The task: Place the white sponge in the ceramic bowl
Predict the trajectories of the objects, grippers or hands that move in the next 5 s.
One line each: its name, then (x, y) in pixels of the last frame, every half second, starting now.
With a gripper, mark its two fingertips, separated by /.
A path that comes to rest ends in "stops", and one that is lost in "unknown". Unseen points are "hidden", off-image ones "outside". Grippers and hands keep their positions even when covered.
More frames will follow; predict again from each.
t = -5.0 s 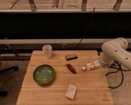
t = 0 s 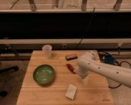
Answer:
robot's right gripper: (84, 85)/(74, 73) (83, 86)/(73, 74) (82, 88)/(71, 77) (82, 90)/(70, 80) (82, 91)/(69, 82) (81, 91)/(68, 83) (81, 92)/(68, 84) (81, 92)/(68, 84) (81, 93)/(68, 84) (76, 93)/(69, 88) (73, 90)/(73, 90)

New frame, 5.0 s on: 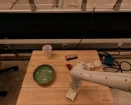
white sponge: (72, 93) (70, 91) (68, 89) (66, 87) (64, 85) (62, 83) (59, 81) (57, 79) (55, 76) (53, 74) (51, 72)
robot's right gripper: (73, 90)/(73, 90) (73, 88)/(73, 87) (72, 84)/(71, 84) (68, 81)/(67, 80) (64, 77)/(64, 77) (61, 75)/(60, 74) (57, 73)/(56, 73) (55, 72)/(54, 72) (54, 71)/(53, 71) (53, 70)/(52, 70) (51, 70)/(50, 69)

